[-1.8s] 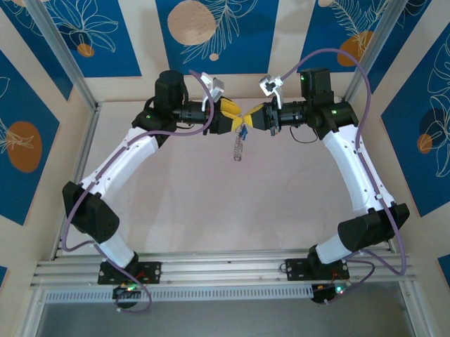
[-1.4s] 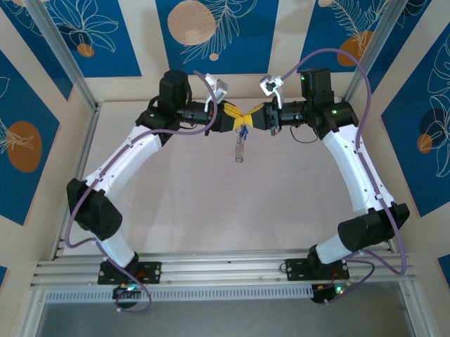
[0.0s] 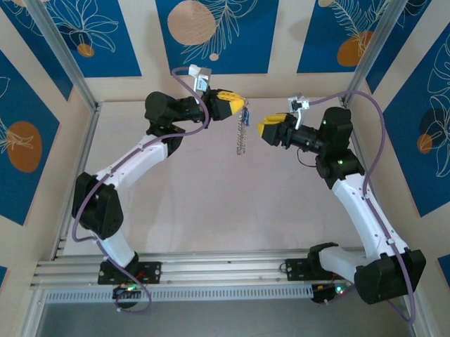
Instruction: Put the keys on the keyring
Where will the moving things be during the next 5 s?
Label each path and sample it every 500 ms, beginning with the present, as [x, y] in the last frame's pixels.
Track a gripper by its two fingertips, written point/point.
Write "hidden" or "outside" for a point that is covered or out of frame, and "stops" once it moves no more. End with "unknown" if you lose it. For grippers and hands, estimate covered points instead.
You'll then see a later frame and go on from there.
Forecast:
key with blue tag: [245, 116] [245, 116] [245, 115] [247, 117] [253, 114] [253, 111] [254, 109] stops
robot's right gripper: [258, 124]/[264, 119] [245, 122]/[252, 114] [242, 116]/[248, 110] [248, 116]/[248, 115] [255, 114]/[256, 113] [254, 108]/[255, 108] [253, 108]/[253, 108] [259, 107]/[260, 107] [253, 109]/[253, 109] [258, 106]/[258, 105] [256, 107]/[256, 106]

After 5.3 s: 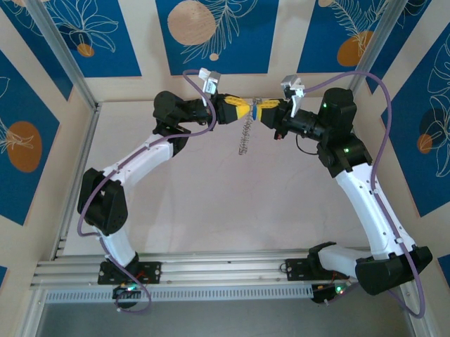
metal keyring holder with rings: [247, 128] [250, 127] [257, 121] [252, 123] [252, 129] [244, 141] [234, 154] [225, 164] [219, 169] stops
key with blue tag: [256, 110] [258, 108] [259, 105] [252, 111] [249, 117] [241, 130] [226, 145] [209, 161] [202, 174] [198, 183] [198, 183]
robot's left gripper: [250, 108]/[250, 108] [252, 107]/[251, 111] [244, 106]/[244, 115] [227, 107]/[231, 116] [225, 110]/[229, 119] [225, 111]/[229, 119] [223, 114]/[228, 122] [222, 117]/[227, 125] [222, 117]/[226, 125] [221, 115]/[226, 125] [180, 116]/[199, 123]
robot's right gripper: [255, 107]/[255, 107] [260, 105]/[260, 105] [262, 103]/[262, 102] [256, 110]/[256, 110] [253, 118]/[254, 118] [245, 128]/[245, 128] [228, 146]/[229, 146] [215, 168]/[216, 168] [203, 176]/[206, 175] [199, 166]/[208, 163] [241, 138]/[257, 137]

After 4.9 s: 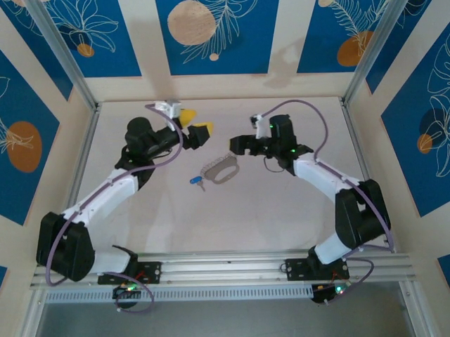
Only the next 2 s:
robot's left gripper: [196, 113]/[211, 123] [121, 135]/[149, 133] [123, 171]/[148, 169] [128, 166]/[153, 165] [135, 157]/[159, 158]
robot's right gripper: [229, 143]/[243, 141] [283, 131]/[304, 139] [297, 144]/[320, 151] [297, 154]/[321, 159] [288, 157]/[311, 158]

